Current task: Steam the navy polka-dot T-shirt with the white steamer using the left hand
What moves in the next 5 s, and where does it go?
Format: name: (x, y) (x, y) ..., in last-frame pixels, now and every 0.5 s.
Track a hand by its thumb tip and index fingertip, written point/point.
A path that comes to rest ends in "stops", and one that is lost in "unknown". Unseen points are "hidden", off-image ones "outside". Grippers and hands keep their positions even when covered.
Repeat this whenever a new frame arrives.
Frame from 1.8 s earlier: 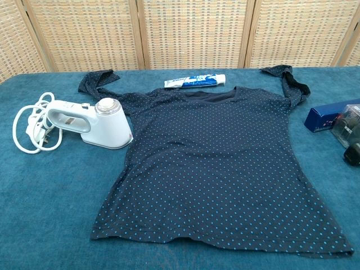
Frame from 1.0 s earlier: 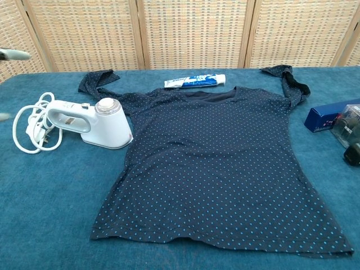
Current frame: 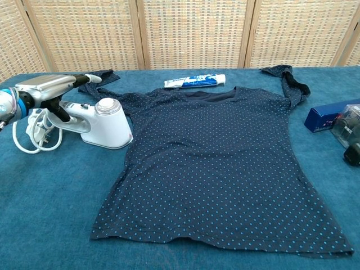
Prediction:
white handheld steamer: (91, 123) (96, 120) (92, 117) (88, 106) (115, 101) (157, 107) (180, 114) (178, 119) (187, 132) (194, 146) (206, 170)
five-fingered robot hand: (82, 121)/(101, 80) (88, 119)/(110, 81) (86, 117)/(95, 93) (77, 105)/(84, 86) (101, 97)/(109, 77) (145, 101)/(154, 83) (169, 108)/(177, 92) (170, 115)/(175, 100) (176, 128)/(183, 112) (182, 141)/(191, 124) (191, 161)/(204, 144)

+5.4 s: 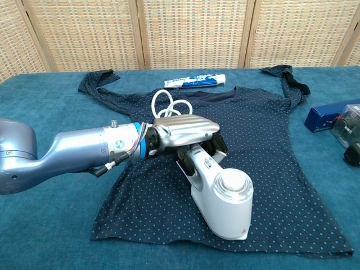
white handheld steamer: (215, 189) (218, 194) (200, 167) (178, 145) (164, 135) (170, 141) (190, 159) (213, 180) (218, 185) (197, 166) (176, 146)
five-fingered robot hand: (198, 177)/(215, 160) (201, 180)/(218, 164) (184, 159)/(198, 144) (164, 140)/(175, 125) (151, 132)/(160, 116) (156, 137)/(166, 121) (175, 153)/(187, 136) (195, 171)/(211, 154) (200, 175)/(215, 159) (181, 159)/(195, 143) (161, 140)/(173, 125)

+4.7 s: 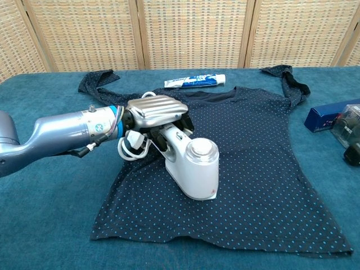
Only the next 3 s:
white handheld steamer: (186, 157) (169, 138) (119, 84) (72, 74) (77, 91) (84, 107) (87, 111)
five-fingered robot hand: (170, 151)/(184, 135) (154, 133)/(166, 118) (105, 83)/(112, 67) (60, 76)/(62, 61) (68, 94)/(68, 79) (76, 108)/(86, 90) (80, 111)/(94, 71)

